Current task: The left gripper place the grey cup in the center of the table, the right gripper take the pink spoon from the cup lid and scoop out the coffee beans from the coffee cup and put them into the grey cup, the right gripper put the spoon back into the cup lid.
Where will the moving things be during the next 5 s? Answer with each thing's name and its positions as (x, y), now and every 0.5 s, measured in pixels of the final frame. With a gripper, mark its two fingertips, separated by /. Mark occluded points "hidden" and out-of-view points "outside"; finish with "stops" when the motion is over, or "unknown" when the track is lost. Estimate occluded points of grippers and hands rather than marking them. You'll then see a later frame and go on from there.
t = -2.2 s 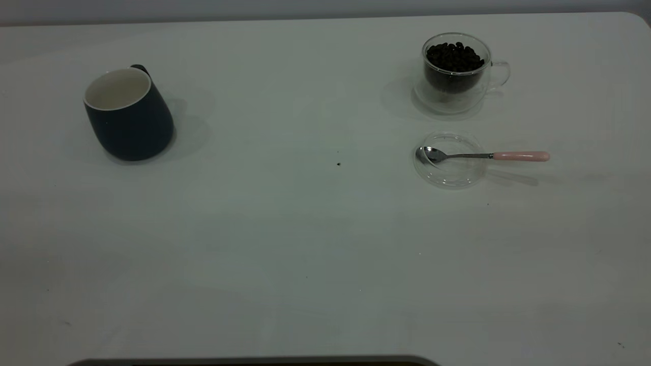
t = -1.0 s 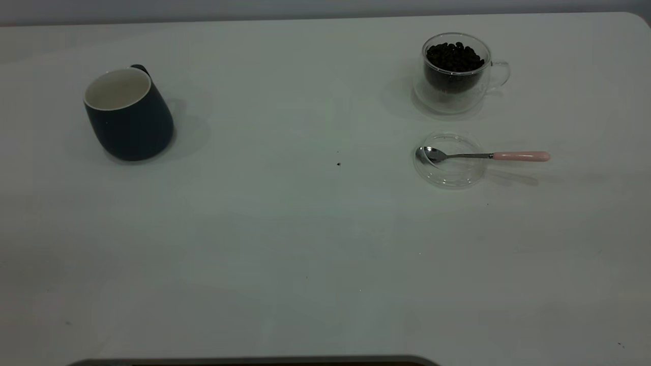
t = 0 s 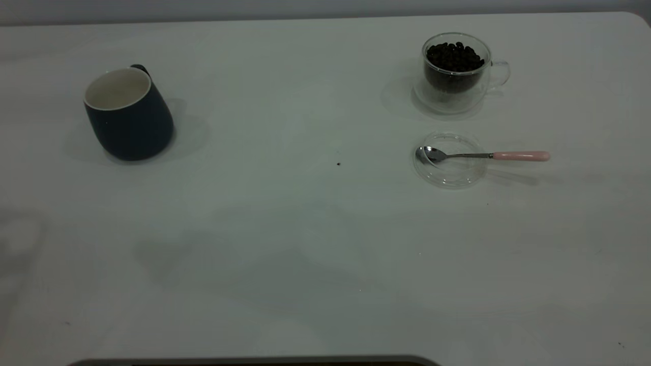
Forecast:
dark grey mug: (129, 113) (129, 113) (129, 113) (138, 111) (146, 110) (180, 105) (232, 104) (267, 111) (289, 112) stops
robot's left gripper: outside outside outside (20, 81)/(29, 113) (82, 84)/(80, 117) (140, 79)/(136, 113) (200, 94)/(195, 128) (229, 94)/(228, 128) (250, 95)/(249, 131) (186, 56)/(189, 88) outside

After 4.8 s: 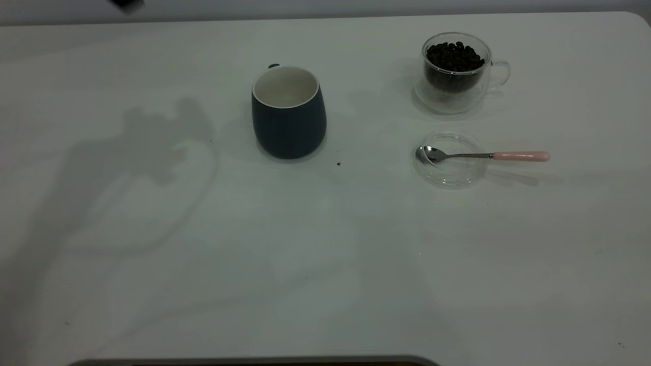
robot's right gripper: outside outside outside outside outside outside outside outside outside (600, 108)/(628, 130) (562, 124)/(580, 151)

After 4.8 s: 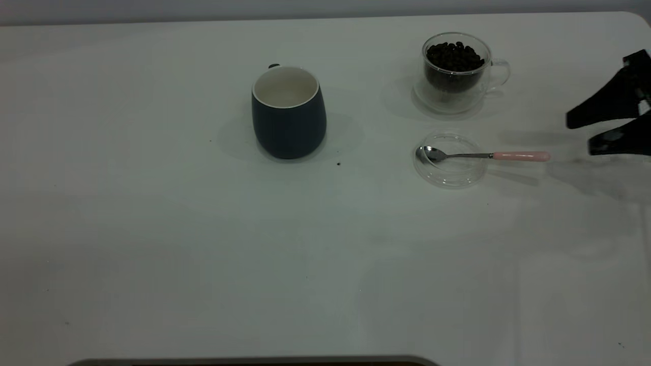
pink-handled spoon: (480, 156) (480, 156) (480, 156) (480, 156) (480, 156) (486, 145) (495, 129) (511, 76) (523, 20) (516, 44) (512, 50)
robot's right gripper: (570, 126)/(590, 152) (552, 141)/(568, 170) (524, 154)/(539, 183) (516, 147)/(529, 177) (507, 149)/(518, 175) (504, 164)/(506, 169) (518, 151)/(521, 156) (553, 55)/(556, 59) (552, 30)/(555, 34) (533, 49)/(536, 54) (524, 55)/(527, 60)

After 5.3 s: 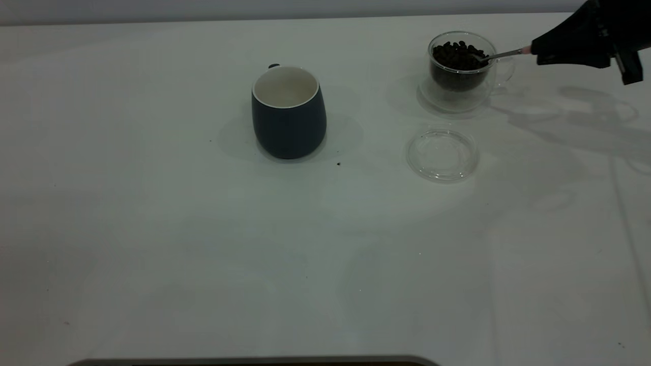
pink-handled spoon: (510, 54) (514, 49) (520, 43) (491, 39) (462, 35) (391, 51) (335, 66) (340, 65) (356, 52) (416, 34) (511, 98)
robot's right gripper: (538, 53)/(541, 59) (538, 54)/(540, 60) (548, 44)/(550, 51) (546, 31)/(546, 38) (504, 32)/(506, 39) (410, 41)/(412, 48) (360, 63)/(364, 69) (365, 69)/(369, 74) (373, 51)/(377, 53) (498, 15)/(501, 19) (552, 104)/(555, 108)

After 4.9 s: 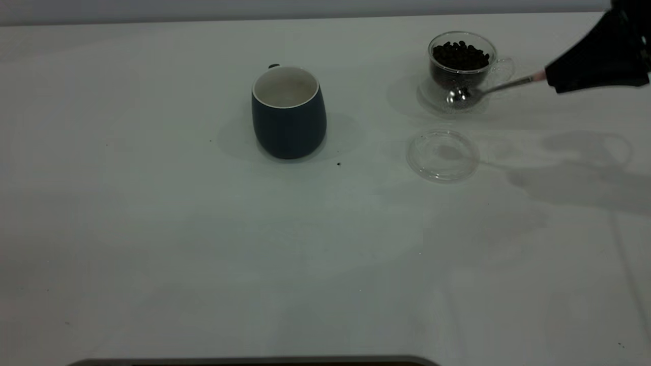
pink-handled spoon: (512, 84) (507, 138) (499, 139) (490, 139) (487, 140) (482, 148) (474, 155) stops
robot's right gripper: (555, 86)/(558, 90) (538, 140)/(541, 144) (525, 144)/(529, 148) (518, 146)/(521, 151) (515, 147)/(519, 152) (514, 149)/(525, 161) (518, 150)/(538, 168) (549, 87)/(577, 100) outside outside outside

